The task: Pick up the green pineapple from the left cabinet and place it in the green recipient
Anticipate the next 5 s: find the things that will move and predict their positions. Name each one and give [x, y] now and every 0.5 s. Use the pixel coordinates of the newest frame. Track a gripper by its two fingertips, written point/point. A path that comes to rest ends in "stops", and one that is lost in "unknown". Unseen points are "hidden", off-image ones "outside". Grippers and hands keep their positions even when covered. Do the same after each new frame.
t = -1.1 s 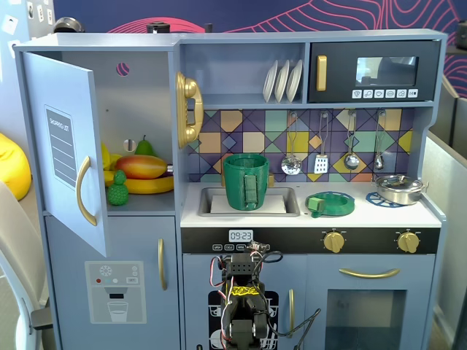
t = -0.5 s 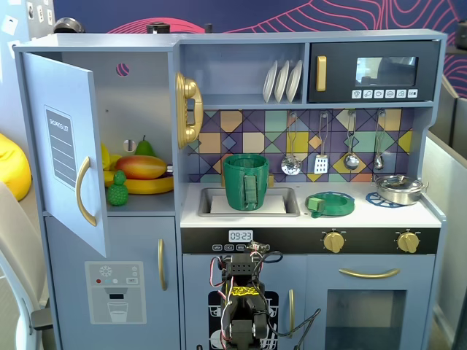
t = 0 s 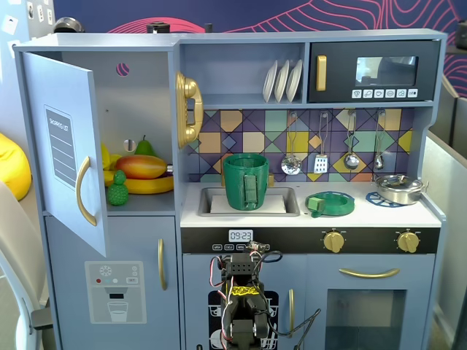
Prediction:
gripper: [245, 312]/[245, 313] [235, 313]/[235, 313] [191, 262]/[193, 268] [158, 220]/[160, 231] [146, 195]/[149, 208] [135, 185]/[137, 199] [127, 182]/[128, 202] [124, 183]/[127, 204] [127, 176]/[130, 196] [117, 176]/[120, 196] [115, 180]/[116, 188]

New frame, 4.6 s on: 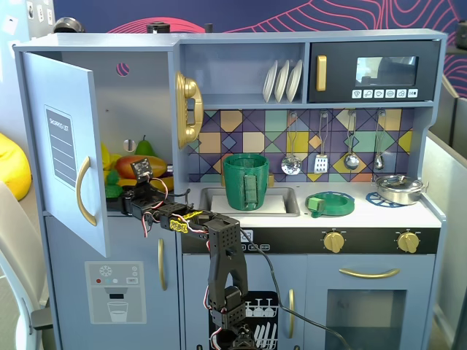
green toy pineapple: [112, 189] [121, 184] [130, 180] [156, 172] [188, 163] [228, 147] [240, 145] hidden hidden hidden hidden
gripper: [116, 178]/[119, 198] [115, 178]/[116, 184] [125, 169]/[127, 174] [151, 162]/[153, 167] [189, 157]/[192, 162] [229, 141]/[231, 146] [245, 134]/[246, 140] [241, 134]/[244, 145] [242, 134]/[245, 149] [241, 190]/[244, 207] [246, 262]/[247, 279]

